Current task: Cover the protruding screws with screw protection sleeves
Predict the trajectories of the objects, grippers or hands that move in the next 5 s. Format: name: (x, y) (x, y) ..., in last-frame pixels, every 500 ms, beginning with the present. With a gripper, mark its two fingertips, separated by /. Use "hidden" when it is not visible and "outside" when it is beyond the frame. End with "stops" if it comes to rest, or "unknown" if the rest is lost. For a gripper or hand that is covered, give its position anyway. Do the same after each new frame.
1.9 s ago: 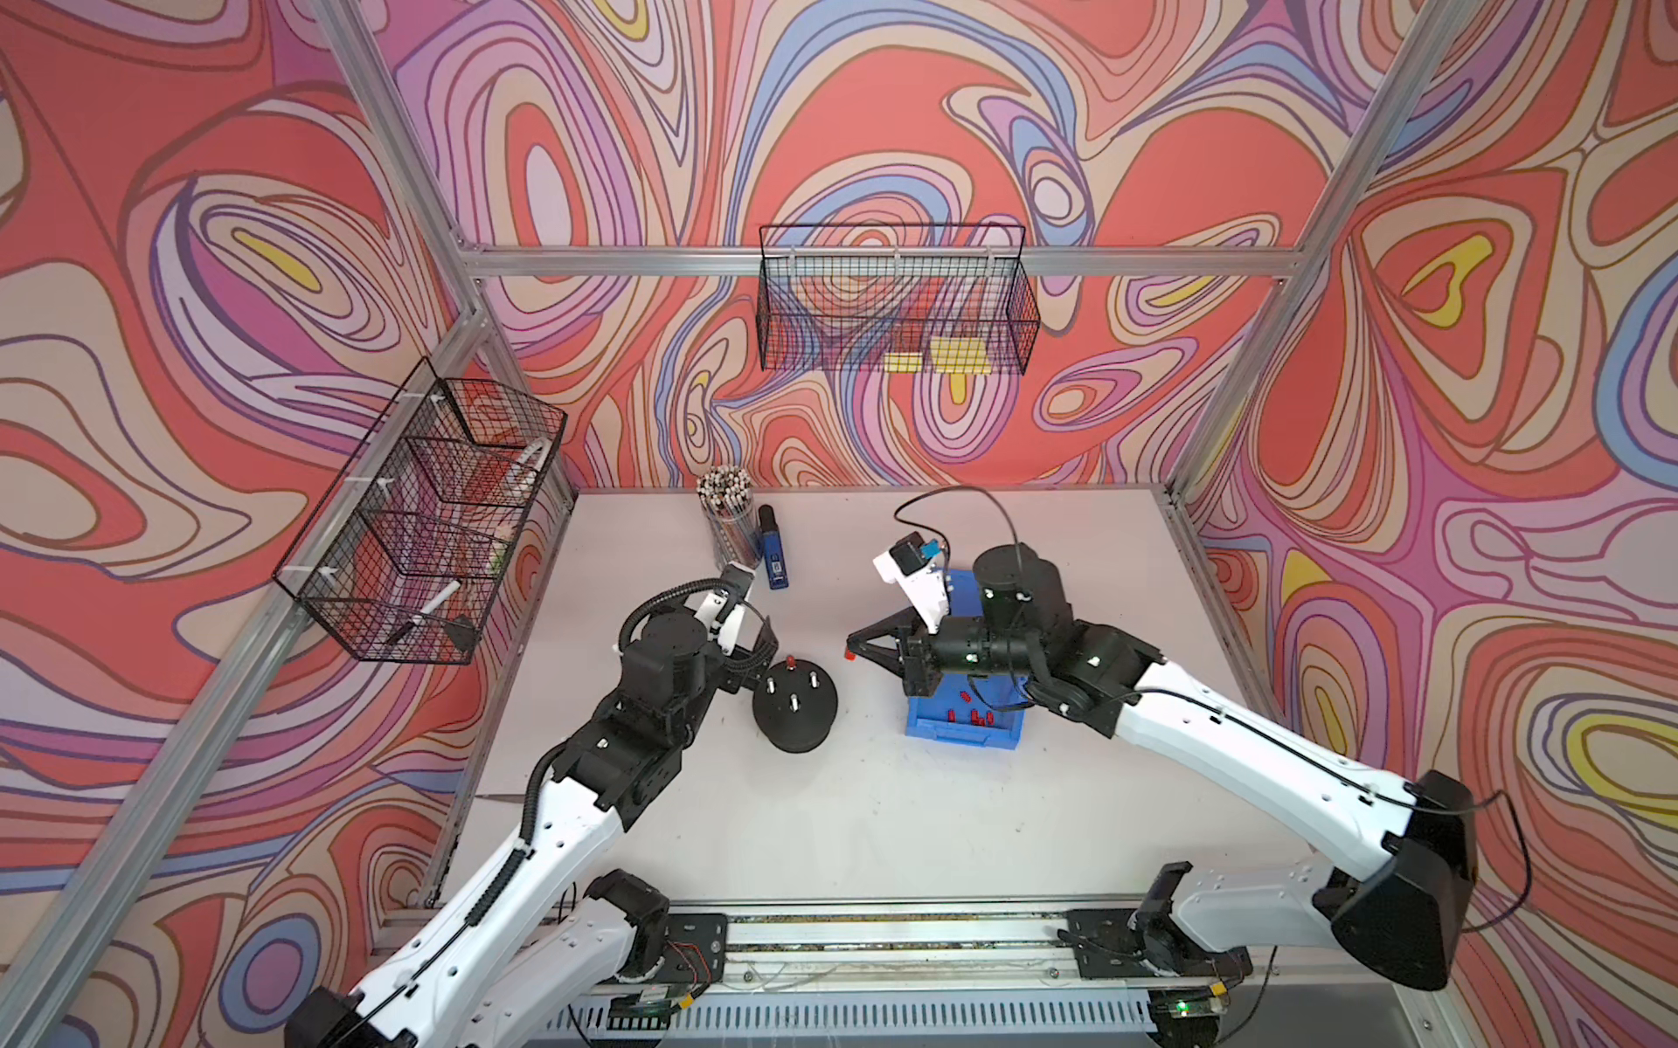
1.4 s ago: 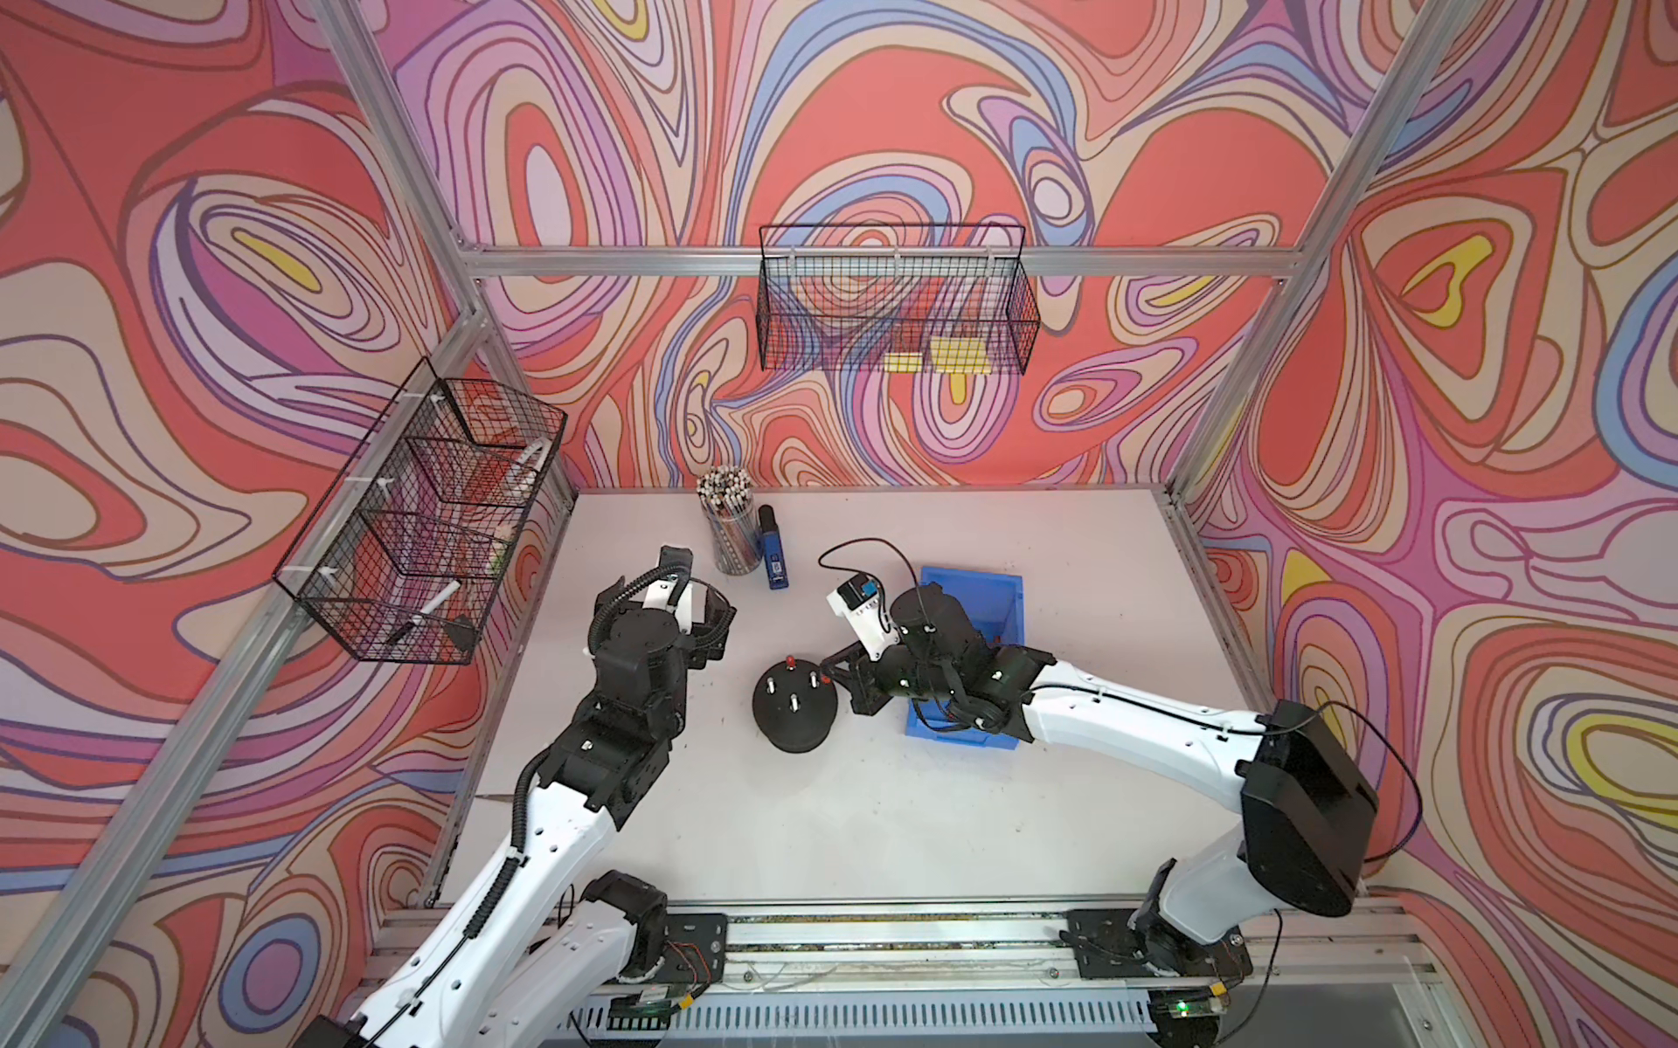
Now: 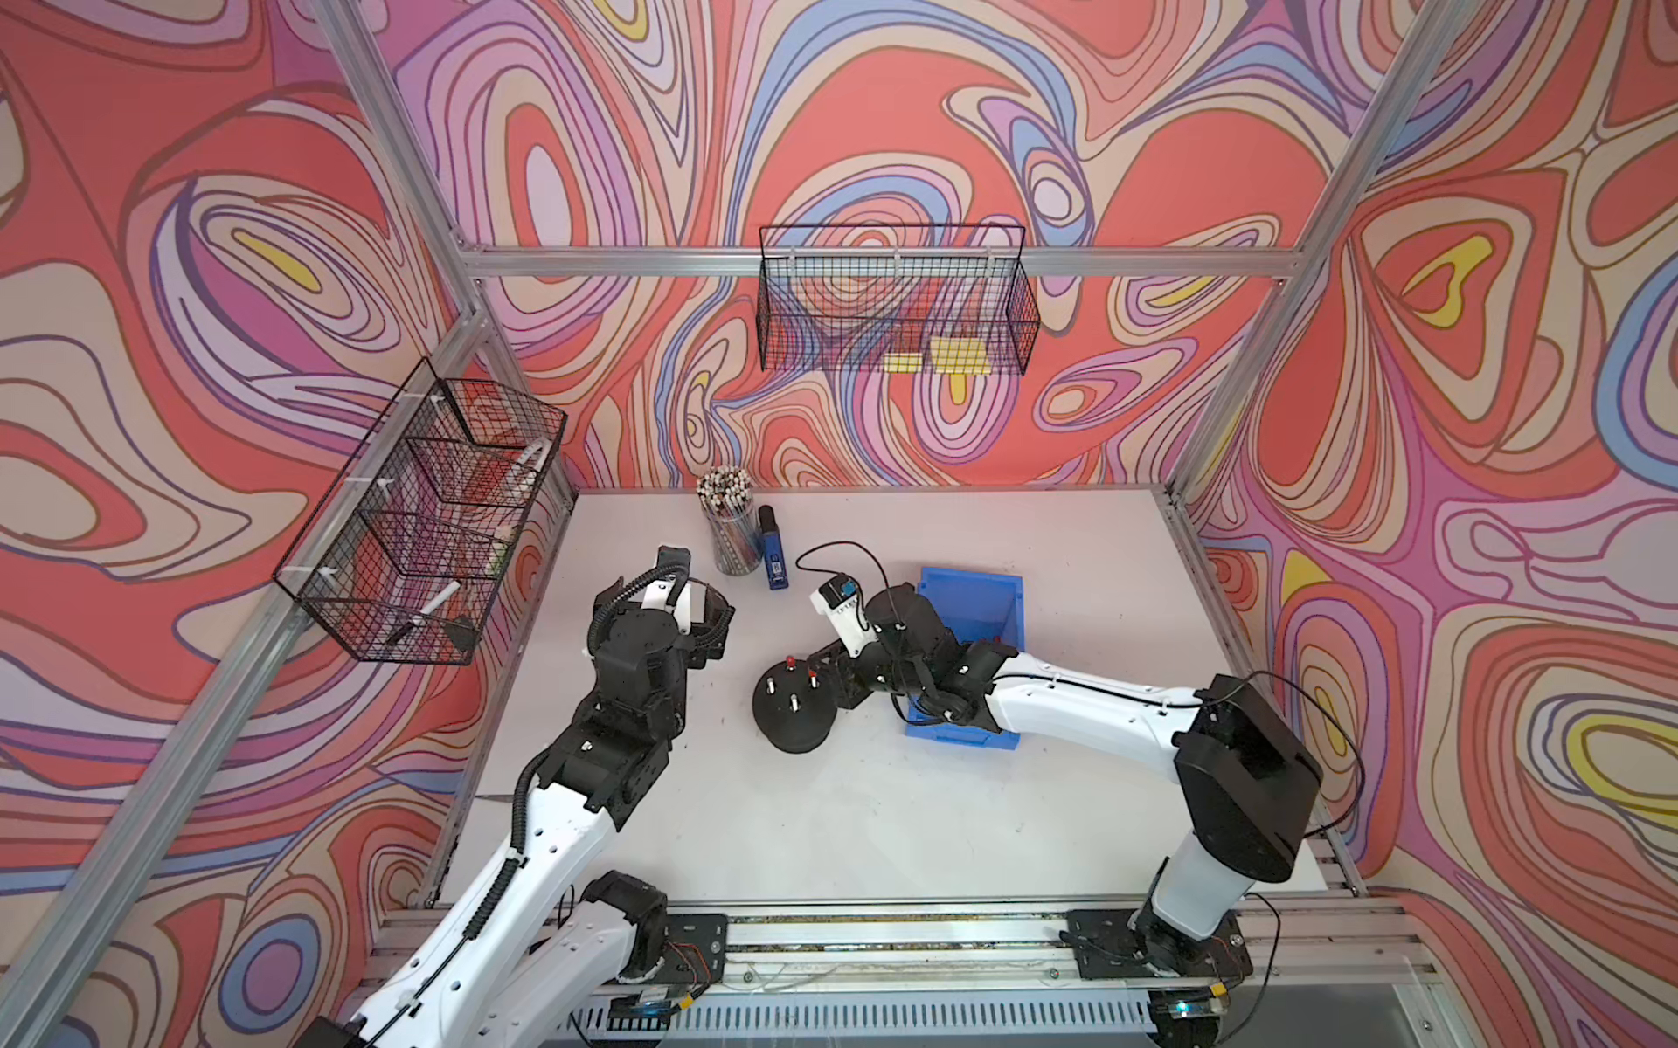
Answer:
robot's left gripper: (623, 579)/(705, 588) (623, 579)/(705, 588) (623, 579)/(705, 588) (626, 579)/(708, 588) (628, 579)/(709, 588) (636, 580)/(716, 590) (682, 582)/(756, 605) (744, 598)/(804, 634) stops
robot's right gripper: (809, 662)/(810, 662) (811, 665)/(811, 665) (812, 667)/(815, 665) (806, 672)/(821, 661) (805, 663)/(828, 647) (819, 640)/(843, 625) (905, 618)/(931, 611) (975, 635)/(991, 635) (968, 650)/(977, 651) (957, 648)/(968, 651) (952, 646)/(962, 649)

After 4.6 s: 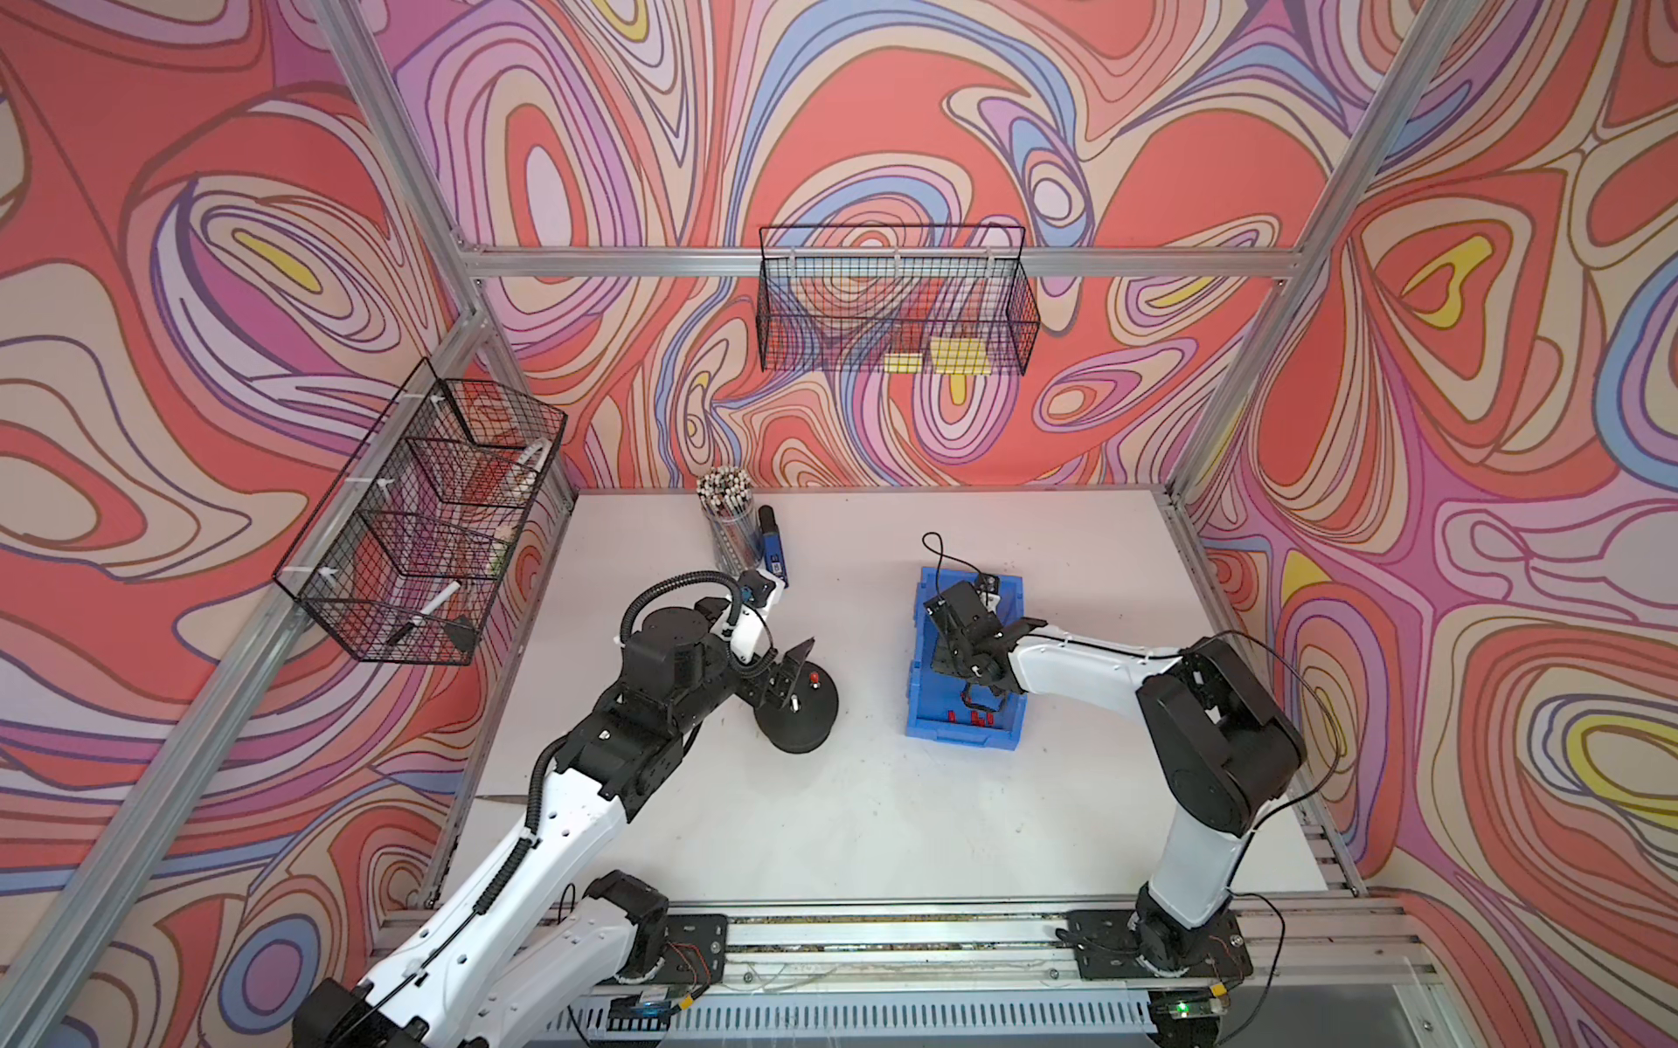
red screw sleeve: hidden hidden hidden hidden hidden hidden hidden hidden (933, 595) (919, 574) (897, 565)
robot's left gripper: (752, 602)/(811, 642) (755, 603)/(813, 644) (756, 604)/(814, 645) (757, 604)/(815, 645) (757, 605)/(815, 647) (757, 605)/(815, 647) (757, 605)/(815, 647) (757, 605)/(815, 647) (770, 577)/(827, 616) (852, 570)/(885, 610) (884, 568)/(896, 588)
robot's right gripper: (956, 650)/(967, 653) (951, 648)/(962, 651) (949, 646)/(961, 650) (947, 644)/(961, 648) (948, 639)/(959, 643) (951, 641)/(961, 644) (953, 644)/(961, 647) (956, 645)/(957, 645) (955, 611)/(955, 611) (910, 552)/(910, 552) (890, 560)/(890, 560)

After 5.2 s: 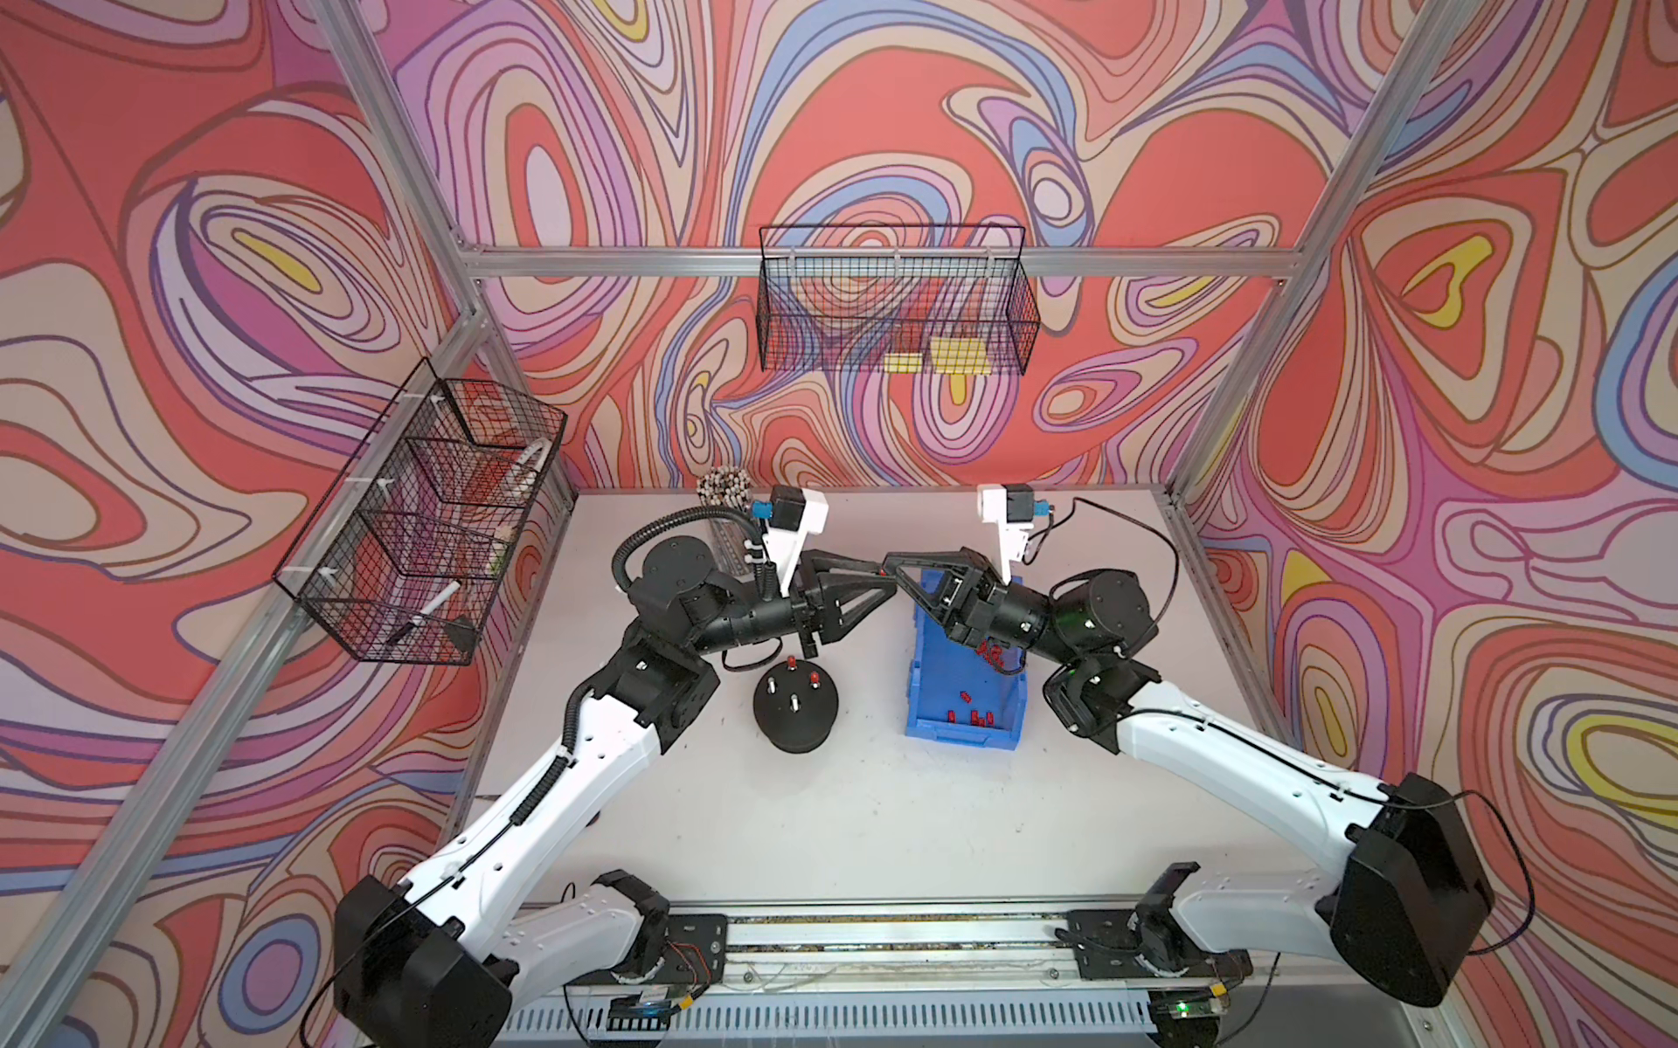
red screw sleeve: (889, 569) (889, 571) (889, 573) (889, 576) (889, 576) (889, 576) (884, 581) (861, 604) (850, 636) (844, 655) (844, 655)
robot's left gripper: (890, 572)/(896, 585) (886, 572)/(894, 588) (886, 578)/(893, 592) (888, 575)/(892, 584) (889, 577)/(891, 581) (889, 575)/(891, 581) (888, 576)/(889, 578) (851, 604)/(852, 606) (838, 651)/(838, 653) stops
robot's right gripper: (885, 562)/(885, 561) (883, 563)/(883, 563) (889, 559)/(889, 559) (889, 558)/(889, 558) (889, 555)/(889, 555) (886, 557)/(886, 557) (884, 561)/(884, 550) (928, 575)/(934, 557) (873, 660)/(876, 641) (856, 659)/(859, 639) (849, 668)/(851, 648)

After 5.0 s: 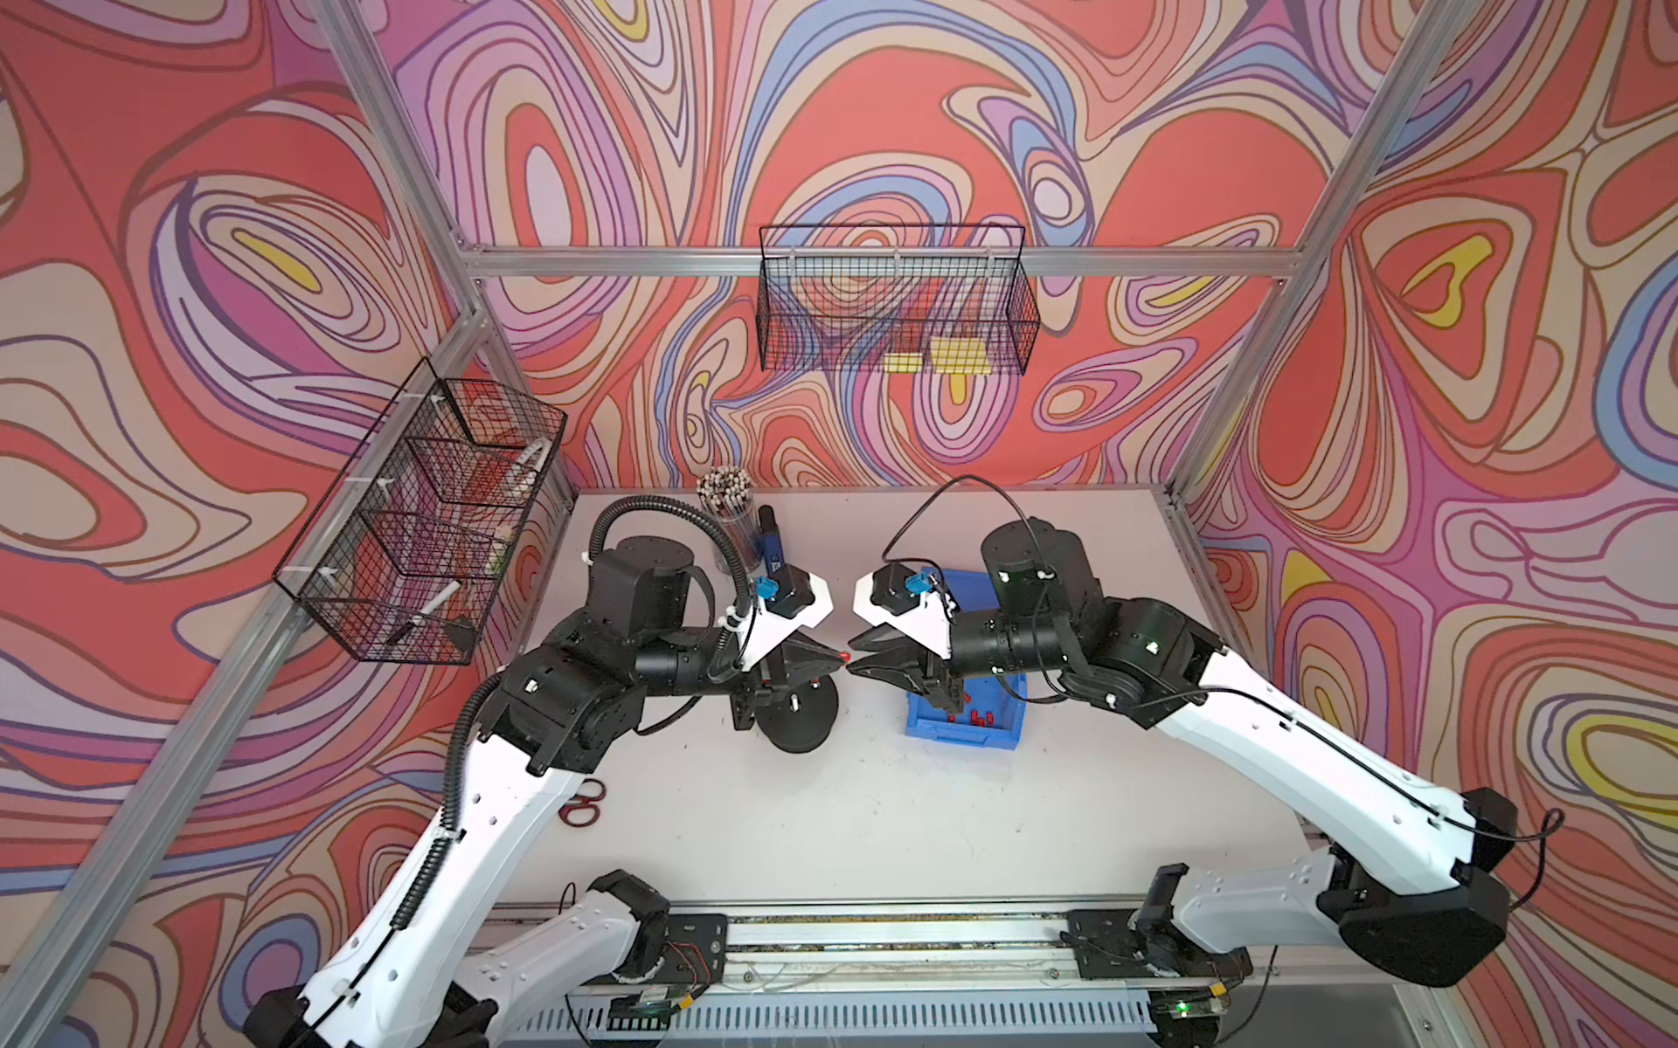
red screw sleeve: (844, 655) (848, 658) (849, 658) (849, 658) (849, 658) (848, 661) (831, 667) (792, 679) (779, 673) stops
robot's left gripper: (841, 660)/(841, 663) (842, 662)/(842, 664) (843, 663)/(843, 665) (842, 663)/(843, 665) (845, 663)/(846, 665) (845, 657)/(849, 669) (699, 591)/(773, 637) (544, 614)/(633, 604) stops
robot's right gripper: (849, 668)/(851, 648) (848, 669)/(850, 651) (848, 668)/(850, 651) (852, 662)/(853, 655) (852, 664)/(853, 653) (853, 658)/(853, 657) (840, 657)/(840, 657) (797, 677)/(797, 676) (783, 663)/(783, 663) (777, 671)/(777, 671) (776, 674)/(776, 674)

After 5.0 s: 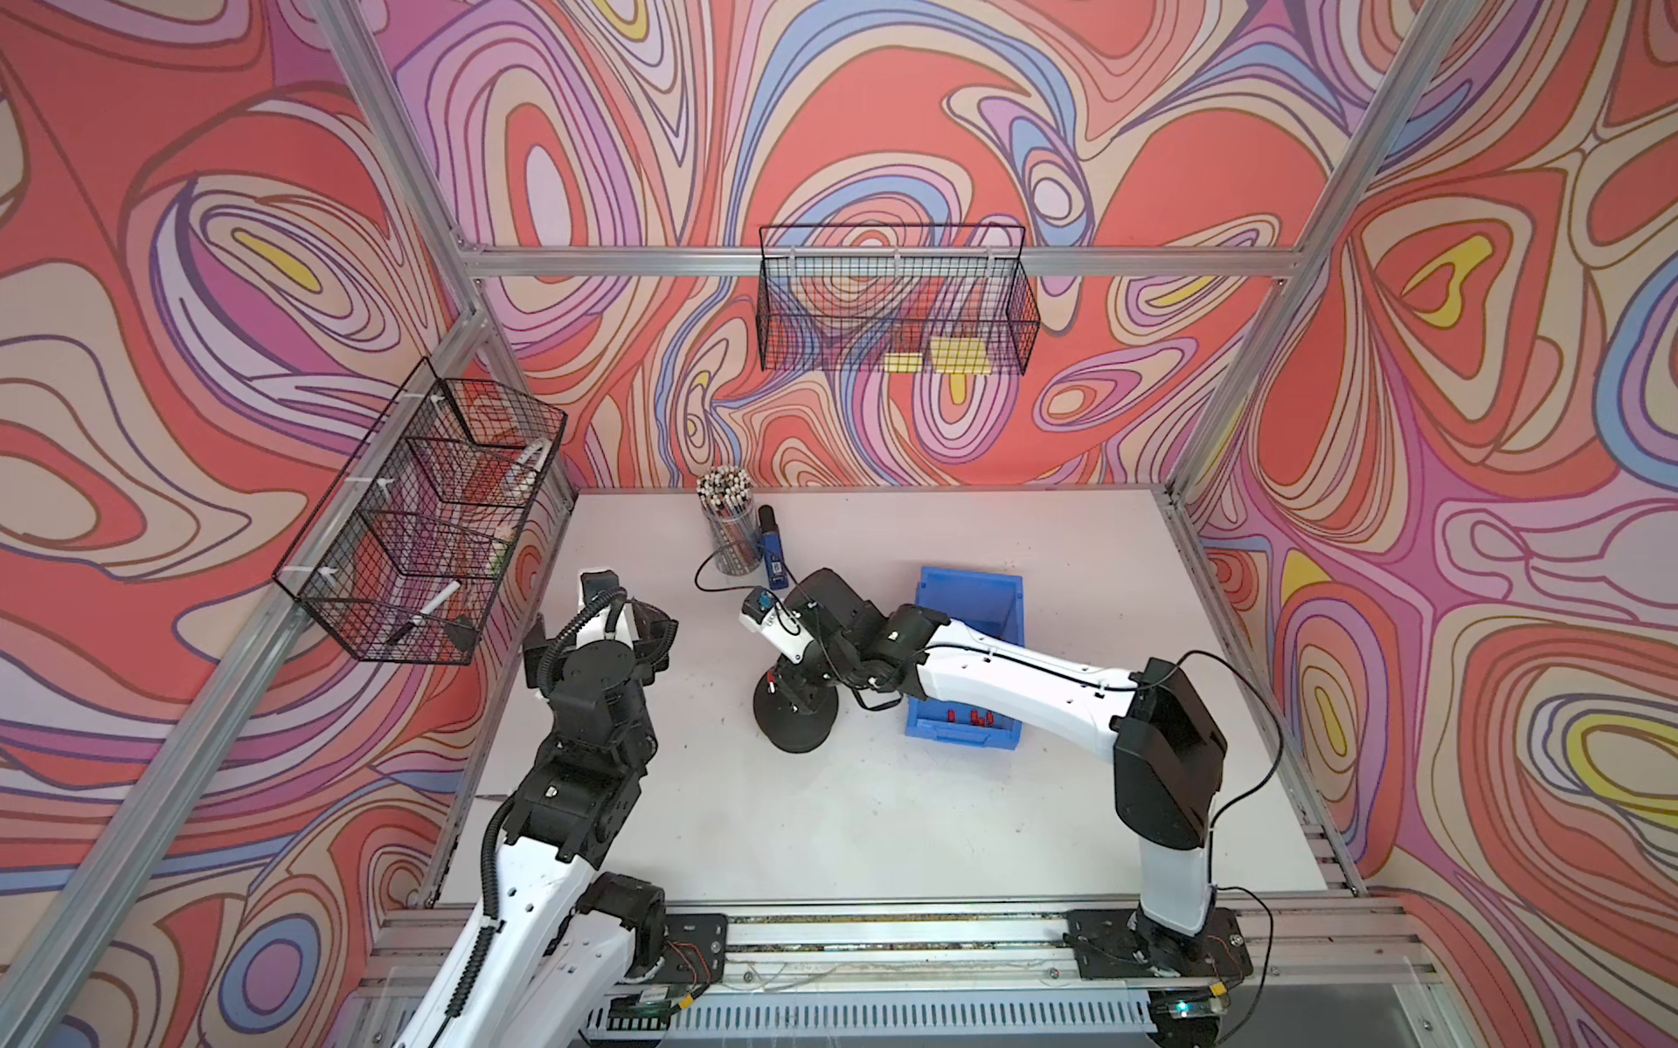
robot's left gripper: (542, 615)/(630, 602) (541, 615)/(629, 602) (541, 615)/(629, 602) (551, 613)/(638, 602) (684, 583)/(750, 603) (736, 596)/(794, 628) (722, 593)/(784, 624) stops
robot's right gripper: (776, 674)/(776, 674) (776, 676)/(776, 676) (775, 684)/(781, 675) (780, 671)/(789, 659) (946, 605)/(963, 601) (970, 683)/(985, 682) (958, 676)/(972, 675) (954, 687)/(969, 686) stops

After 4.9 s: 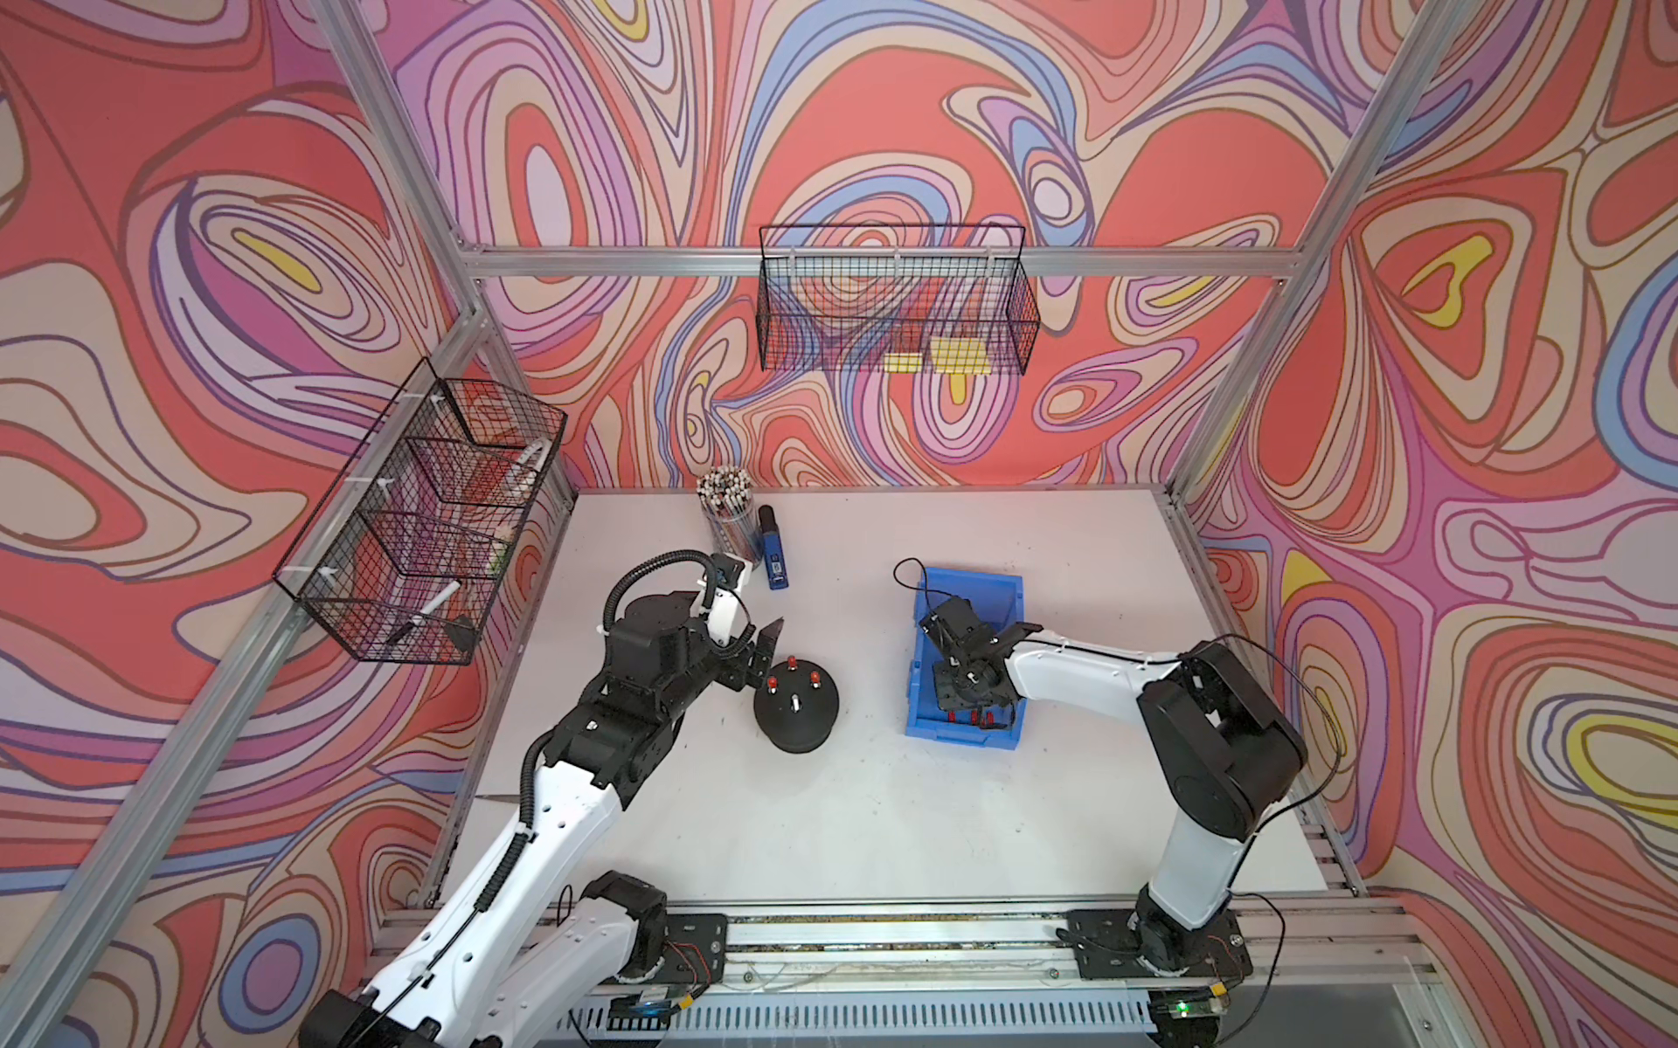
red screw sleeve: hidden hidden hidden hidden (897, 588) (897, 591) (884, 617) (869, 648) stops
robot's left gripper: (718, 594)/(779, 623) (722, 596)/(782, 625) (805, 602)/(846, 633) (890, 590)/(904, 624) (903, 594)/(903, 596) (902, 594)/(903, 596) (879, 625)/(880, 627) (865, 661)/(866, 663) (864, 664)/(864, 666) (863, 662)/(863, 664) (802, 610)/(847, 673)
robot's right gripper: (960, 689)/(965, 688) (958, 665)/(959, 665) (924, 606)/(925, 605) (902, 572)/(902, 571) (898, 576)/(898, 576) (899, 585)/(901, 573) (919, 592)/(923, 570) (878, 633)/(881, 614) (865, 654)/(868, 640) (863, 649)/(863, 647) (865, 635)/(865, 635)

